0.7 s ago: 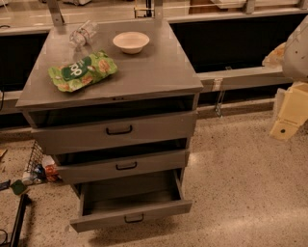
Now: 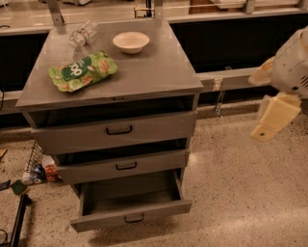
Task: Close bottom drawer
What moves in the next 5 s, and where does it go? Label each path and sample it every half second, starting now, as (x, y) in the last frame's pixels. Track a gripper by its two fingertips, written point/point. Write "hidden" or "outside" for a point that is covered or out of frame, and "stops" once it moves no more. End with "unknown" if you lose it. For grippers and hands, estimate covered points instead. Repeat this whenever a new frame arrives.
robot gripper with yellow fingers: (249, 80)/(256, 137) (212, 123)/(217, 153) (176, 165)/(178, 169) (173, 165)/(175, 168) (168, 175)/(170, 179) (161, 189)/(163, 193) (158, 201)/(159, 204) (156, 207)/(157, 210) (155, 208)/(156, 212) (154, 212)/(155, 215) (154, 215)/(155, 218)

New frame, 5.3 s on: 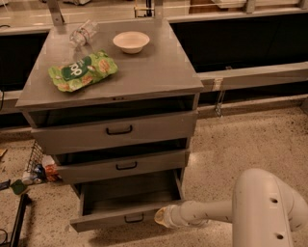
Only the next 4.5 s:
grey drawer with black handle: (131, 202) (131, 200) (130, 196) (130, 191) (129, 187) (129, 184) (128, 181) stops
robot gripper with yellow fingers: (155, 217)/(156, 220) (158, 213)/(159, 216) (159, 208)/(160, 211) (162, 201)/(163, 204) (165, 195)/(166, 198) (167, 190)/(167, 193) (167, 186)/(167, 189) (164, 188)/(165, 192) (160, 195)/(161, 199) (161, 202)/(161, 205)

